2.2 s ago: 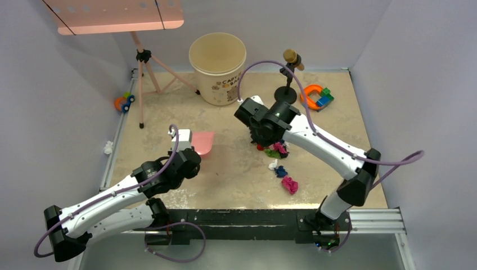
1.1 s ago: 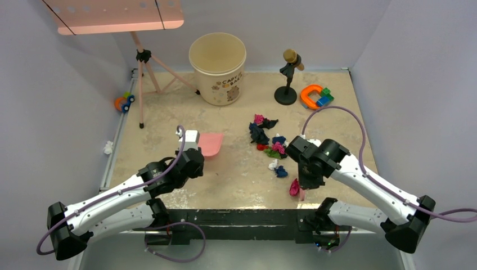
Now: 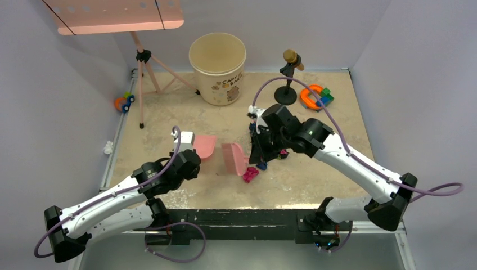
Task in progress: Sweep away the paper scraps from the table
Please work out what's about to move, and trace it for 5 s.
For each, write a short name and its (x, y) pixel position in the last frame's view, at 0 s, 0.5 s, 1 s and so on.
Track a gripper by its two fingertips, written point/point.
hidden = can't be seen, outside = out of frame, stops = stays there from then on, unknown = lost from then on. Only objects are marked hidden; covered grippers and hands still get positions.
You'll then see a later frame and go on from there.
pink dustpan: (202, 148) (206, 149) (224, 157) (246, 176) (255, 177) (256, 172) (256, 171) (256, 171) (255, 169) (252, 166) (251, 158)
pink hand brush: (236, 158) (263, 156) (271, 129) (298, 143) (286, 149) (284, 145) (276, 157) (285, 133) (280, 139) (257, 143) (285, 119)
large magenta paper scrap: (250, 174) (275, 165) (284, 165) (284, 165) (281, 166) (275, 168) (271, 165) (271, 157) (268, 159) (261, 164) (261, 156)
blue paper scrap: (262, 164) (278, 155) (282, 154) (281, 154) (275, 157) (266, 157) (263, 157) (257, 157) (254, 159) (250, 166) (248, 160)
white paper scrap: hidden hidden (270, 149) (269, 149) (260, 149) (245, 145) (244, 145) (243, 144) (241, 143) hidden hidden
green paper scrap: hidden hidden (277, 146) (276, 147) (269, 148) (258, 144) (256, 144) (254, 144) (246, 144) (230, 149) (230, 149)
magenta paper scrap: (283, 152) (287, 147) (286, 142) (281, 142) (267, 142) (247, 142) (242, 143) (240, 144) (234, 146) (221, 153) (221, 154)
small red paper scrap: hidden hidden (265, 142) (264, 142) (261, 142) hidden hidden hidden hidden (226, 143) (226, 143)
large black paper scrap: (256, 132) (256, 131) (257, 131) (259, 132) (256, 131) (250, 130) (249, 129) (250, 128) (247, 127) (229, 127) (229, 127)
navy paper scrap: hidden hidden hidden (284, 135) hidden (272, 139) hidden (272, 139) (269, 137) (249, 122) (249, 122)
blue paper scrap: (253, 128) (253, 128) (253, 128) (253, 128) (254, 129) (259, 136) (259, 135) (259, 135) (254, 136) (221, 145) (221, 145)
robot's left gripper: (189, 164)/(195, 165) (191, 164)/(196, 164) (209, 170)/(214, 172) (227, 187)/(231, 190) (236, 181)/(240, 185) (236, 177)/(240, 181) (235, 177)/(239, 180) (236, 176)/(240, 179) (235, 176)/(239, 179) (236, 174)/(241, 177) (233, 167)/(238, 170)
robot's right gripper: (251, 161)/(252, 160) (269, 164)/(270, 164) (282, 130)/(283, 129) (300, 140)/(301, 140) (281, 150)/(282, 150) (294, 143)/(295, 143) (274, 156)/(275, 156) (291, 129)/(292, 129) (276, 139)/(276, 139) (268, 143)/(268, 142) (295, 127)/(296, 127)

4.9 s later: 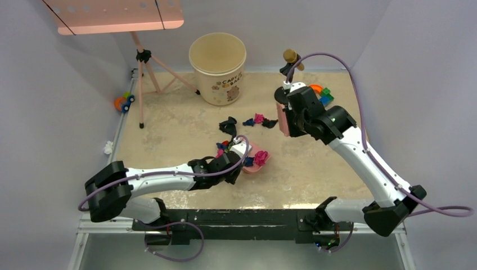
pink dustpan: (251, 160) (250, 145) (245, 104) (239, 65) (233, 51) (234, 36) (241, 35) (217, 68) (181, 110) (178, 117) (178, 119)
pink hand brush: (283, 119) (297, 118) (298, 122) (298, 124) (296, 125) (290, 127) (264, 131) (234, 131) (209, 125) (221, 132) (235, 128)
large magenta paper scrap: (261, 157) (258, 144) (251, 101) (241, 63) (228, 52) hidden hidden hidden hidden hidden hidden
blue paper scrap: (248, 161) (245, 149) (240, 108) (232, 69) (223, 59) (228, 63) hidden hidden hidden hidden hidden
green paper scrap: (230, 149) hidden (230, 149) (230, 149) (230, 149) (230, 149) (230, 149) (230, 149) (230, 149) (232, 149) (245, 159)
small red paper scrap: (226, 143) hidden hidden (226, 143) (226, 143) (226, 143) (226, 143) hidden (226, 143) (228, 142) (239, 143)
large black paper scrap: (229, 127) (229, 127) hidden (229, 127) (229, 127) (229, 127) (229, 127) hidden (229, 127) (236, 129) (243, 138)
blue paper scrap: (221, 145) hidden hidden (221, 145) (221, 145) (221, 145) (221, 145) (221, 145) (221, 145) (225, 146) (234, 145)
robot's left gripper: (234, 169)/(238, 172) (230, 158)/(234, 161) (225, 119)/(231, 121) (227, 74)/(233, 75) (227, 72)/(230, 69) (231, 52)/(232, 48) (234, 58)/(235, 53) (209, 87)/(213, 86) (175, 130)/(180, 129) (167, 138)/(173, 137) (167, 139)/(173, 138)
robot's right gripper: (291, 128)/(292, 128) (303, 127)/(304, 127) (303, 131)/(304, 131) (306, 136)/(307, 135) (303, 137)/(304, 137) (300, 138)/(301, 138) (277, 141)/(277, 141) (249, 138)/(250, 138) (222, 129)/(223, 129) (228, 133)/(229, 133) (247, 127)/(248, 127)

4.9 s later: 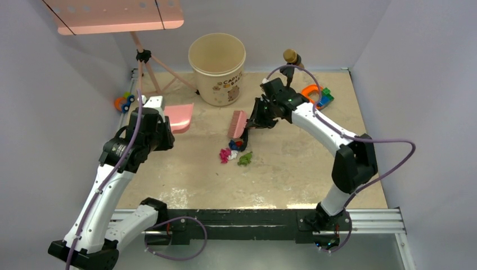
pink dustpan: (177, 119) (180, 120) (194, 123) (208, 134) (214, 151) (216, 156) (224, 156) (226, 167) (230, 169) (233, 174) (235, 178)
pink hand brush: (238, 125) (210, 155) (242, 144) (252, 117) (257, 108) (251, 120) hidden hidden hidden hidden hidden
white paper scrap: (233, 154) (233, 154) (253, 149) (257, 148) (257, 148) (257, 148) (259, 156) stops
magenta paper scrap: (225, 155) (225, 157) (251, 143) (253, 142) (253, 142) (253, 142) (255, 149) stops
small red paper scrap: (239, 143) hidden hidden hidden hidden hidden (262, 145) stops
large black paper scrap: (243, 138) (241, 140) (244, 122) (244, 122) (244, 122) hidden (239, 136) stops
small black paper scrap: (270, 124) hidden hidden (270, 124) hidden hidden (253, 142) stops
navy paper scrap: hidden hidden hidden (250, 131) (250, 131) hidden hidden (267, 139) stops
blue paper scrap: (234, 145) hidden hidden (262, 134) (262, 134) hidden (268, 148) stops
robot's left gripper: (167, 139)/(173, 138) (170, 140)/(175, 139) (182, 140)/(187, 140) (194, 149)/(200, 150) (200, 164)/(205, 165) (202, 167)/(207, 168) (211, 168)/(216, 170) (208, 179)/(213, 180) (211, 175)/(216, 177) (213, 186)/(217, 189) (213, 189)/(218, 192)
robot's right gripper: (248, 127)/(248, 127) (225, 152)/(226, 152) (251, 144)/(252, 144) (267, 105)/(268, 105) (264, 106)/(265, 106) (255, 116)/(255, 115) (257, 132)/(257, 131) (274, 111)/(274, 110) (281, 115)/(282, 115) (282, 123)/(282, 122) (280, 127)/(280, 126)

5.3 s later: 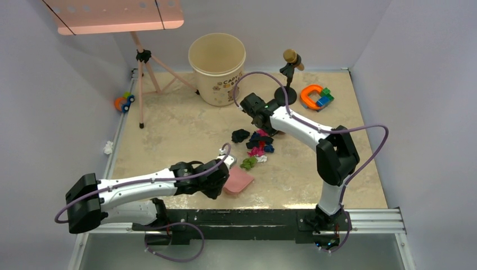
pink dustpan: (236, 180) (245, 172) (246, 166) (244, 154) (242, 116) (242, 63) (235, 49) (234, 38) (221, 76) (202, 102) (178, 113)
pink hand brush: (274, 130) (257, 145) (246, 146) hidden hidden hidden hidden hidden hidden (254, 126) (225, 143)
white paper scrap: (262, 158) (259, 166) (259, 158) (257, 145) (254, 104) (252, 48) (247, 47) (275, 83) stops
green paper scrap: (249, 163) (248, 164) (245, 171) (243, 159) (241, 121) (240, 67) (226, 55) hidden hidden hidden hidden
magenta paper scrap: (256, 151) (253, 157) (253, 157) (250, 144) (247, 104) (244, 53) (228, 50) hidden hidden hidden hidden
small red paper scrap: (262, 144) (256, 159) hidden hidden hidden hidden hidden hidden hidden hidden hidden
small magenta paper scrap: (262, 133) hidden hidden (238, 152) (236, 114) (236, 66) hidden hidden hidden hidden hidden
large black paper scrap: (240, 136) (228, 136) (223, 135) (223, 135) hidden (223, 135) stops
small black paper scrap: (254, 141) hidden hidden hidden hidden (236, 56) hidden hidden hidden hidden hidden
navy paper scrap: (267, 139) (234, 147) (225, 147) (225, 147) hidden (225, 147) (225, 147) (225, 147) (225, 147) (225, 147) hidden
blue paper scrap: (268, 148) (261, 154) (248, 161) (246, 149) (243, 110) (239, 58) (221, 51) hidden hidden hidden hidden
robot's left gripper: (215, 189)/(219, 192) (223, 182)/(227, 185) (228, 175)/(232, 178) (222, 168)/(226, 171) (217, 133)/(223, 135) (227, 76)/(233, 75) (232, 70)/(235, 66) (228, 59)/(230, 55) (225, 84)/(229, 82) (181, 135)/(187, 135) (167, 137)/(174, 137)
robot's right gripper: (278, 128)/(278, 127) (257, 144)/(258, 143) (262, 139)/(263, 138) (291, 124)/(292, 124) (299, 128)/(300, 128) (304, 134)/(305, 134) (306, 135)/(307, 135) (304, 135)/(305, 135) (290, 132)/(291, 132) (248, 136)/(249, 135) (234, 147)/(235, 147)

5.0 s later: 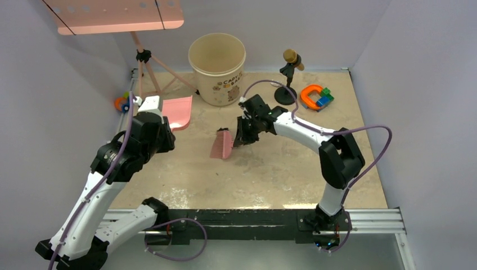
pink dustpan: (176, 114) (176, 117) (173, 120) (176, 125) (178, 128) (180, 130) (180, 130) (182, 131) (209, 145) (226, 152) (234, 156)
pink hand brush: (223, 145) (264, 124) (267, 84) (264, 82) (266, 82) (266, 84) (262, 101) (271, 110) (287, 90) hidden hidden
white paper scrap: (275, 83) (275, 83) hidden hidden hidden hidden hidden (263, 124) (263, 124) hidden hidden
large black paper scrap: (223, 134) (257, 125) (262, 125) (262, 125) (262, 125) (262, 125) (261, 128) (260, 135) stops
robot's left gripper: (167, 138)/(173, 137) (167, 140)/(174, 139) (164, 143)/(171, 142) (165, 147)/(171, 147) (169, 152)/(175, 152) (171, 152)/(176, 151) (170, 152)/(176, 151) (171, 152)/(177, 152) (191, 161)/(197, 162) (209, 167)/(214, 169) (213, 168)/(218, 170)
robot's right gripper: (236, 145)/(237, 145) (271, 133)/(272, 133) (271, 102)/(272, 102) (263, 93)/(264, 94) (263, 84)/(263, 84) (267, 88)/(267, 88) (262, 105)/(261, 105) (273, 117)/(273, 118) (288, 100)/(289, 100) (274, 115)/(275, 114) (264, 126)/(264, 125)

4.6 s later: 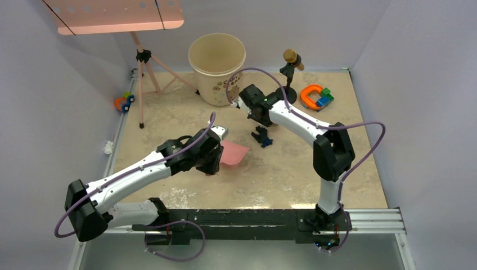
pink dustpan: (231, 154) (235, 157) (239, 161) (243, 161) (245, 160) (243, 156) (242, 155) (242, 155) (241, 155) (239, 153) (236, 119)
pink hand brush: hidden hidden (275, 127) (258, 135) (258, 116) (248, 112) (240, 130) (260, 124) (247, 139) (269, 113) (287, 114)
white paper scrap: hidden hidden (253, 133) hidden (242, 139) (243, 138) (241, 145) (240, 146) hidden hidden hidden
large black paper scrap: (260, 135) (258, 139) (256, 143) (253, 147) (245, 153) (241, 152) (239, 156) (237, 157) (237, 159) (233, 154) (231, 122)
navy paper scrap: (267, 142) (267, 144) (268, 145) (264, 150) (257, 150) (254, 146) (254, 145) (254, 145) (243, 157) (241, 154) (240, 122)
robot's left gripper: (213, 167)/(218, 169) (214, 169)/(218, 171) (220, 171)/(225, 173) (224, 170)/(228, 172) (226, 168)/(230, 171) (225, 167)/(229, 169) (223, 167)/(228, 169) (223, 166)/(227, 169) (223, 166)/(227, 168) (220, 163)/(225, 166) (217, 137)/(222, 139)
robot's right gripper: (273, 119)/(273, 118) (263, 129)/(263, 128) (277, 126)/(278, 126) (265, 134)/(266, 133) (267, 121)/(268, 120) (257, 114)/(258, 113) (250, 136)/(251, 135) (271, 122)/(272, 121) (258, 140)/(259, 140) (279, 123)/(280, 123) (293, 128)/(294, 128)

